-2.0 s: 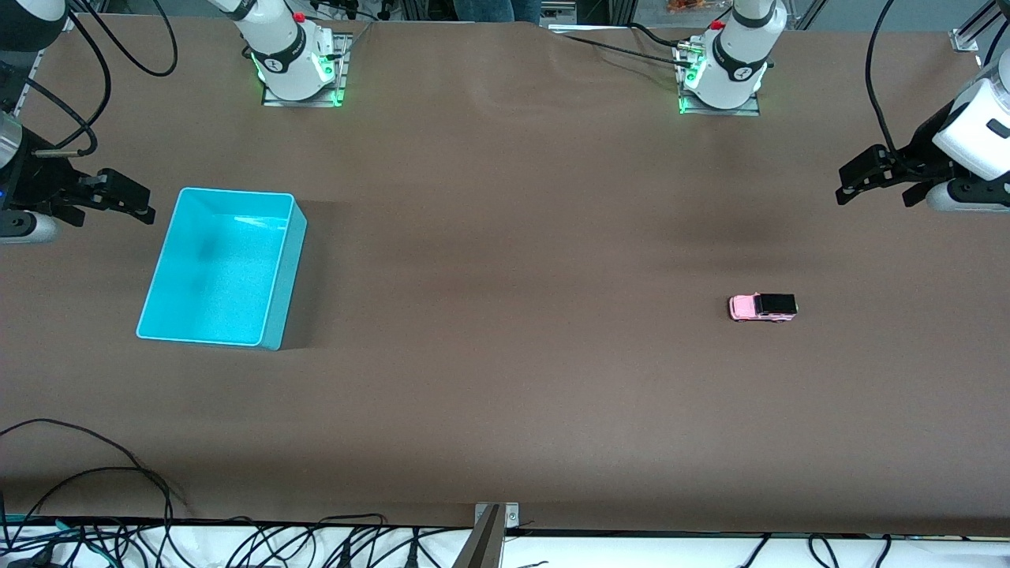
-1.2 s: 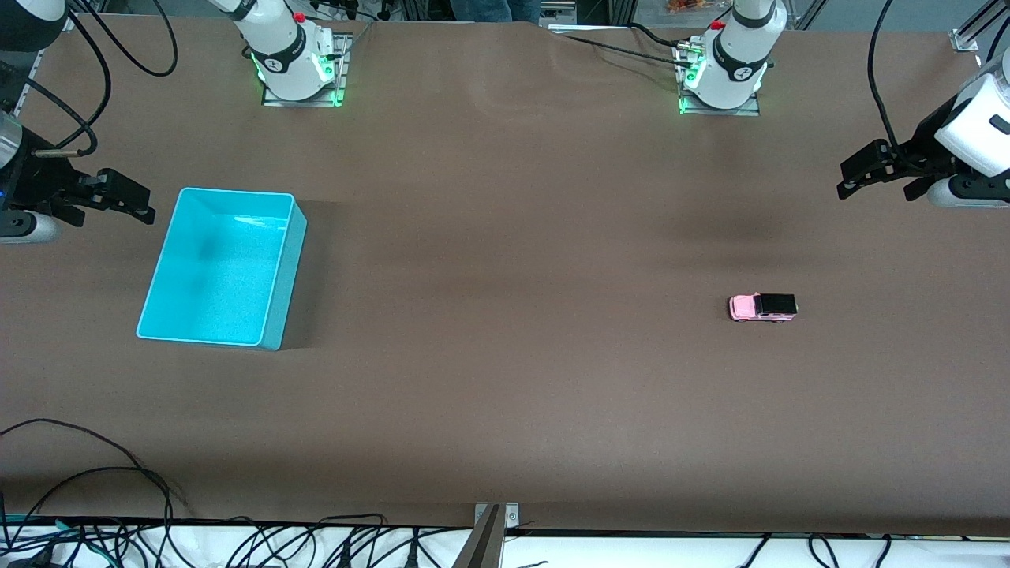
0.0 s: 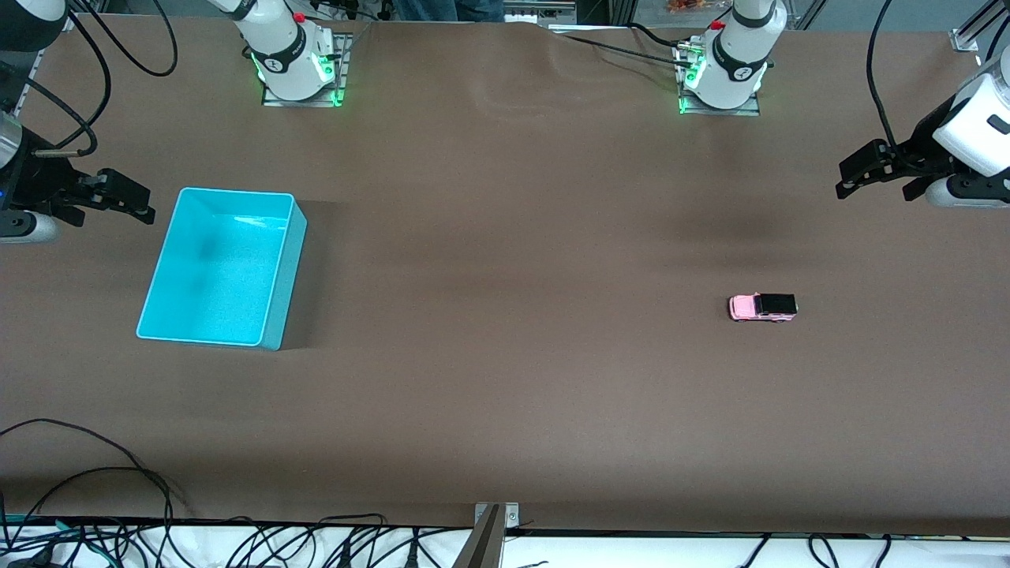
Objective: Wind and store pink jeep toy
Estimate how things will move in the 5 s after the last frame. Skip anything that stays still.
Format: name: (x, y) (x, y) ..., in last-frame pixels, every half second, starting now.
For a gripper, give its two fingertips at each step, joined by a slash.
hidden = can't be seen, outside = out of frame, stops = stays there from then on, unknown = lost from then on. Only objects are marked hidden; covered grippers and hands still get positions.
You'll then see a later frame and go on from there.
robot's left gripper: (841, 192)/(902, 194) (840, 192)/(901, 194) (838, 195)/(899, 195) (835, 194)/(896, 195) (829, 194)/(890, 195) (820, 196)/(880, 212) (823, 208)/(876, 242) (839, 231)/(879, 276) (819, 262)/(842, 310) (795, 281)/(804, 326) (783, 287)/(790, 328)

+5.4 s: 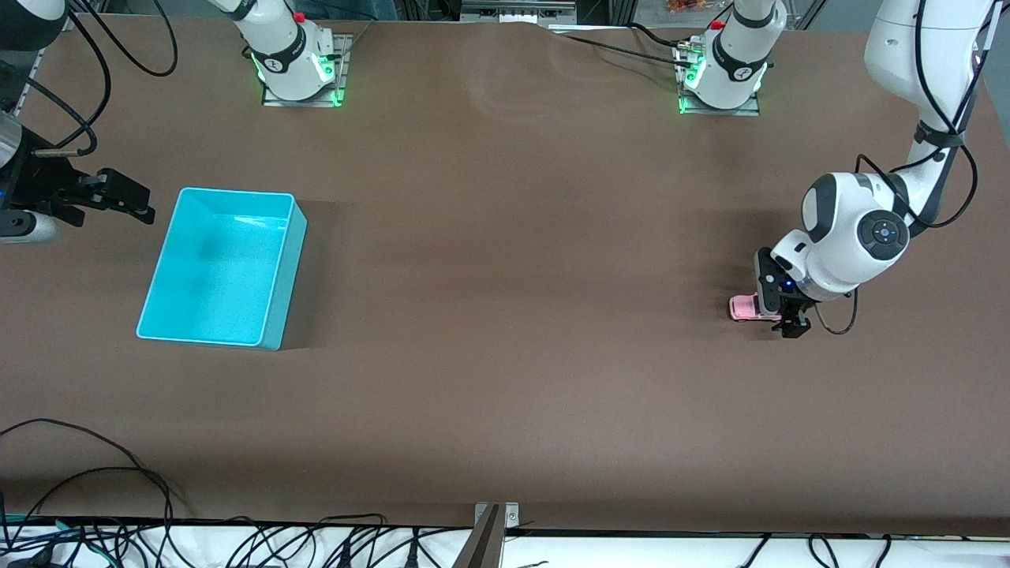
pink toy jeep: (762, 308) (762, 308) (762, 309) (783, 309) (804, 309) (833, 307) (851, 302) (861, 300) (863, 300) (844, 300) (788, 298)
robot's left gripper: (772, 288)/(778, 328) (768, 294)/(772, 326) (767, 300)/(770, 321) (769, 300)/(771, 321) (804, 300)/(808, 321) (840, 298)/(845, 319) (858, 294)/(863, 314) (865, 292)/(870, 313) (868, 290)/(873, 312) (878, 281)/(884, 321) (892, 281)/(901, 325)

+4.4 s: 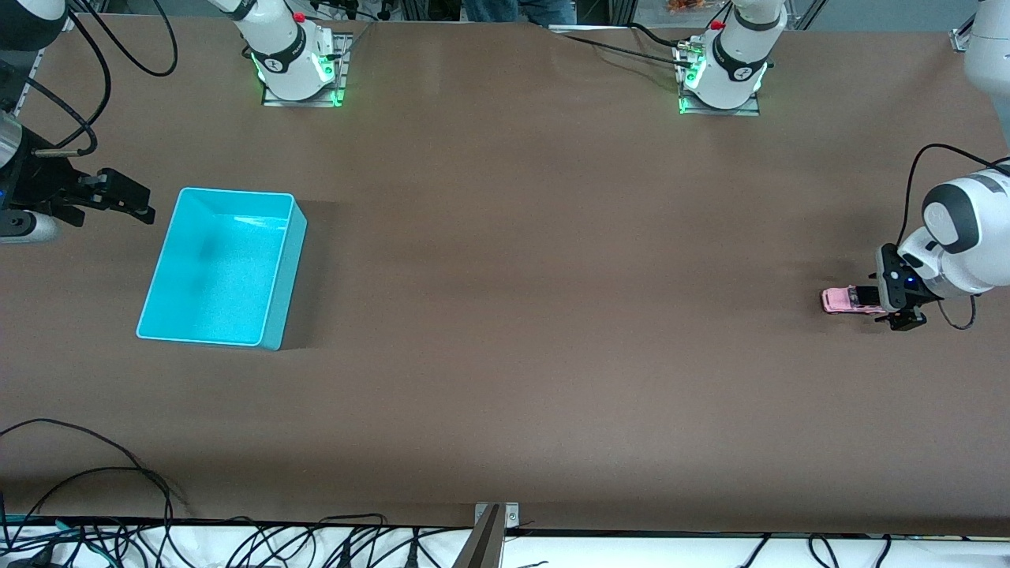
pink toy jeep: (855, 300) (799, 299) (711, 298) (597, 296) (458, 291) (335, 287) (322, 287) stops
robot's left gripper: (875, 280)/(881, 320) (887, 280)/(896, 323) (892, 278)/(907, 326) (861, 251)/(888, 301) (846, 234)/(880, 284) (857, 252)/(900, 296) (834, 244)/(895, 267) (827, 224)/(885, 238) (846, 203)/(909, 214) (854, 201)/(918, 211) (866, 199)/(932, 207)
robot's right gripper: (84, 219)/(148, 218) (84, 219)/(148, 218) (85, 219)/(148, 218) (85, 219)/(149, 218) (85, 219)/(149, 218) (85, 219)/(149, 218) (85, 219)/(149, 218) (111, 223)/(174, 216) (191, 258)/(243, 228) (253, 299)/(281, 256) (286, 309)/(301, 266)

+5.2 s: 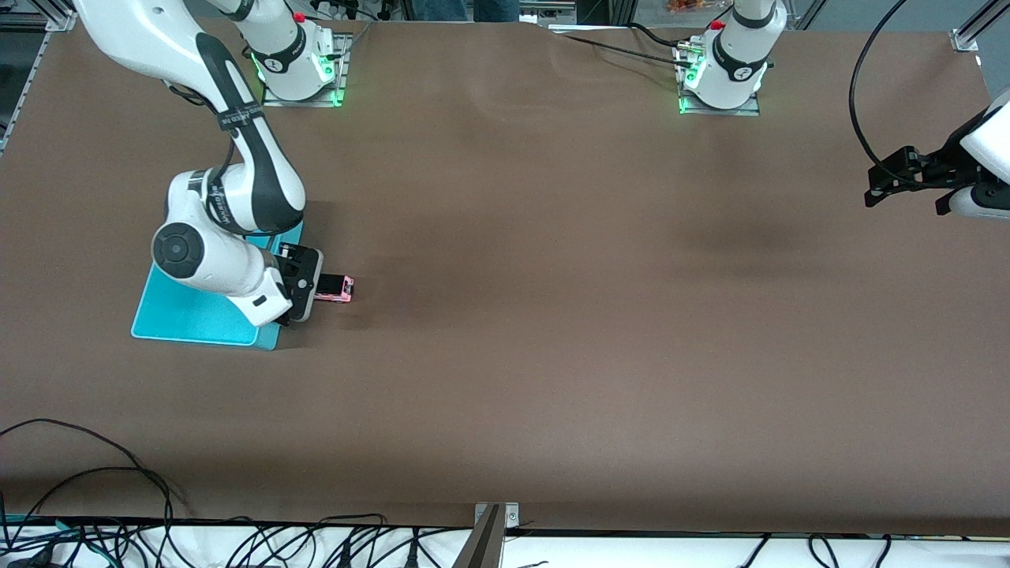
pink toy jeep: (322, 287) (322, 287) (324, 293) (322, 299) (266, 281) (201, 252) (214, 244) (239, 239) (247, 238) stops
robot's right gripper: (296, 310)/(307, 268) (318, 310)/(327, 270) (325, 301)/(328, 280) (329, 315)/(332, 292) (250, 289)/(256, 262) (182, 261)/(183, 233) (216, 256)/(216, 233) (244, 247)/(244, 226) (248, 247)/(248, 226) (242, 265)/(243, 225) (204, 295)/(219, 249)

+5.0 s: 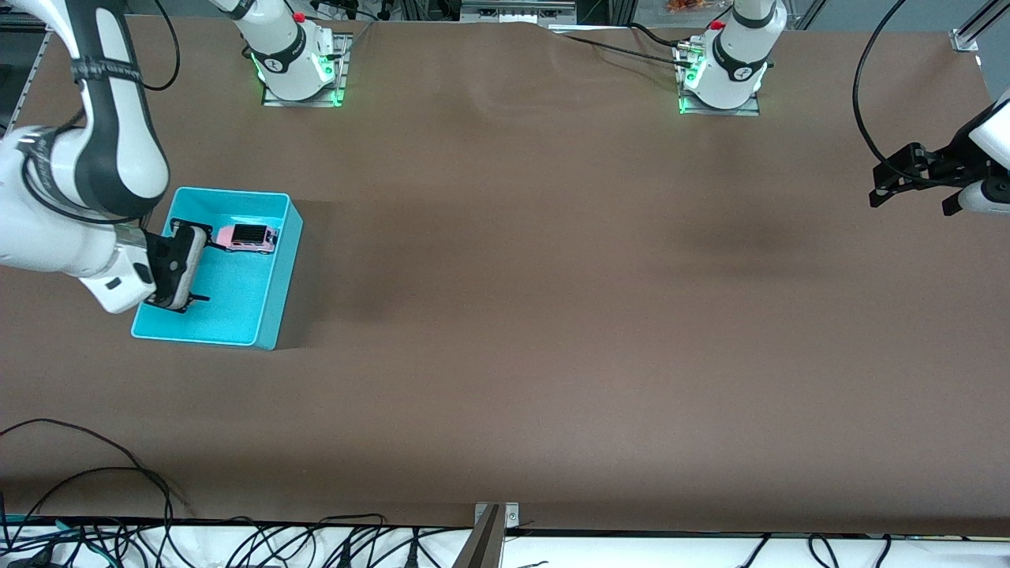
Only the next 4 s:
robot's right gripper: (204, 295)/(219, 249) (144, 291)/(191, 255) (95, 259)/(157, 245) (66, 170)/(132, 166) (77, 172)/(140, 169) (78, 216)/(142, 213) (78, 214)/(143, 211) (82, 210)/(146, 206) (76, 205)/(138, 203)

